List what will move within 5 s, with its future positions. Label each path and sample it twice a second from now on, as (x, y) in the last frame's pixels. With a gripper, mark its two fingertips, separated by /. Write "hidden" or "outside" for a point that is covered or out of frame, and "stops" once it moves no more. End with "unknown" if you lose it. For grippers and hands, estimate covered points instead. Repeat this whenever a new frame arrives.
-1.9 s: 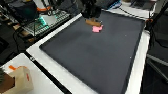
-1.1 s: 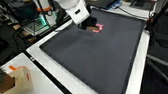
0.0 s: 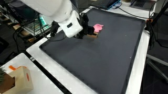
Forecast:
wooden roller: (91, 33) (90, 33) (91, 31) (97, 23) (97, 17) (97, 16) (97, 15) (98, 14) (99, 13) (100, 13) (100, 15)
gripper: (85, 35)/(88, 28) (85, 35)/(86, 29) (86, 33)/(88, 27) (95, 21)/(97, 15) (99, 10)/(99, 7) (99, 8)/(99, 6) (100, 8)/(99, 6) (101, 3)/(100, 3) (101, 3)/(100, 3) (102, 3)/(100, 4) (101, 5)/(101, 6)

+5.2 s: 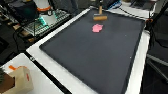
wooden roller: (101, 15) (101, 16) (101, 16) (101, 16) (102, 16) (103, 14) (106, 9) (107, 4) (103, 1) (101, 1) (99, 5)
gripper: (102, 6)/(101, 7) (102, 6)/(102, 8) (103, 6)/(103, 8) (103, 7)/(102, 8) (103, 7)/(103, 8) (105, 4)/(104, 6) outside outside outside outside outside

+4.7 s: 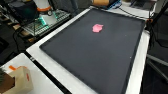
wooden roller: (101, 1) (98, 8) (97, 15) (96, 21) (97, 21) (98, 22) (98, 22) (99, 22) (99, 24) (100, 26) (99, 26)
gripper: outside outside (99, 7)/(97, 6) (99, 13)/(97, 12) (100, 14)/(97, 13) (100, 15)/(98, 13) (101, 15)/(98, 13) (101, 15)/(99, 14) (101, 16)/(99, 15) (101, 18)/(99, 17) (101, 19)/(99, 17)

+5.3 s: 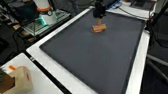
wooden roller: (99, 26) (97, 25) (95, 24) (93, 24) (90, 25) (86, 24) (86, 23) (85, 23) (88, 22) (92, 22) (95, 22)
pink play dough: (98, 29) (97, 28) (95, 27) (94, 28) (91, 28) (88, 28) (87, 28) (86, 28) (88, 28) (90, 28) (93, 27)
gripper: (101, 19)/(99, 17) (100, 17)/(97, 15) (95, 18)/(93, 16) (94, 18)/(92, 16) (91, 18)/(89, 16) (85, 18)/(83, 16) (83, 18)/(81, 16) (90, 17)/(87, 15) (93, 17)/(90, 14) (97, 16)/(94, 14) (99, 16)/(96, 14)

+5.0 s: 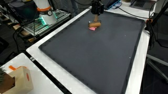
wooden roller: (95, 22) (100, 21) (105, 18) (103, 14) (99, 9) (96, 8) (95, 12) (94, 16) (93, 21) (92, 25) (91, 28)
gripper: (99, 16)/(96, 14) (104, 14)/(101, 13) (108, 11)/(105, 10) (105, 4)/(103, 3) outside outside (97, 5)/(97, 1) (94, 13)/(95, 7) (92, 21)/(93, 14) (90, 25)/(90, 19) (88, 29)/(89, 22)

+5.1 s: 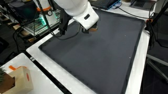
wooden roller: (91, 28) (91, 29) (93, 28) (94, 27) (96, 21) (97, 16) (96, 10) stops
gripper: (88, 29)/(89, 23) (88, 30)/(89, 24) (89, 30)/(90, 24) (93, 27)/(93, 21) (98, 19)/(98, 14) (99, 10)/(99, 5) (98, 2)/outside (98, 2)/outside (98, 2)/outside outside outside/(97, 1)

